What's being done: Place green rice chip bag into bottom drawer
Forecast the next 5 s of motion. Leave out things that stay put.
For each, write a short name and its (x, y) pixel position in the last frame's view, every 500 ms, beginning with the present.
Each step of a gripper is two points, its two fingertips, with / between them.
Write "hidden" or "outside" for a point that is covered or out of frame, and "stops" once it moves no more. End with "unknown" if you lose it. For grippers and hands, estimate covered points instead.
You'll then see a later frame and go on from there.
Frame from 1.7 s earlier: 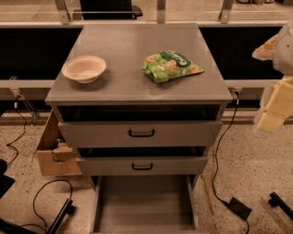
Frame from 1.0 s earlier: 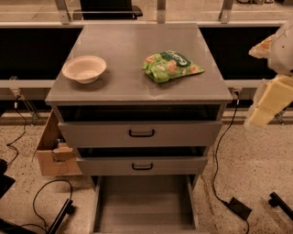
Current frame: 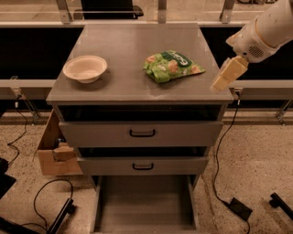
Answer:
green rice chip bag: (170, 67) (170, 67) (170, 67) (170, 67) (170, 67) (170, 67) (169, 68) (166, 68) (164, 68) stops
robot gripper: (213, 90)/(226, 41) (210, 87)/(224, 42) (204, 83)/(219, 41) (198, 79)/(214, 38) (186, 75)/(198, 35) (173, 76)/(180, 36) (162, 85)/(166, 51) (160, 84)/(163, 53) (159, 81)/(160, 57) (159, 79)/(160, 58) (160, 78)/(160, 59)

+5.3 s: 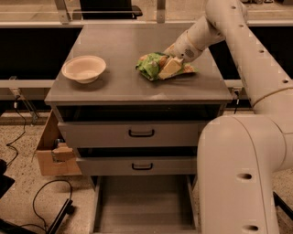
green rice chip bag: (163, 66) (178, 58) (206, 42) (202, 37) (166, 58) (154, 118) (157, 172) (174, 203) (181, 199) (189, 194) (182, 192)
robot gripper: (160, 77)/(160, 59) (172, 67)/(173, 52) (197, 49)/(200, 35) (190, 42)/(194, 28) (156, 65)/(162, 50) (144, 124)/(152, 109) (149, 176)/(157, 165) (168, 206)/(173, 196) (176, 201)/(180, 192) (184, 196)/(186, 188) (178, 192)/(180, 185)

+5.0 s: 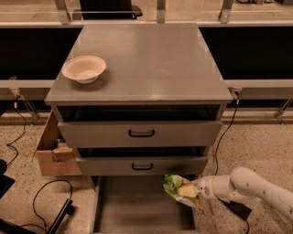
green rice chip bag: (182, 192) (179, 193) (167, 198) (164, 199) (161, 200) (156, 206) (146, 221) stops
robot gripper: (178, 192)/(180, 185) (174, 193)/(176, 186) (162, 197)/(164, 191) (159, 199)/(161, 192) (155, 200)/(159, 193) (152, 202)/(156, 194) (148, 205)/(154, 192) (148, 205)/(154, 192) (156, 212)/(163, 200) (170, 223)/(176, 212) (183, 232)/(190, 224)

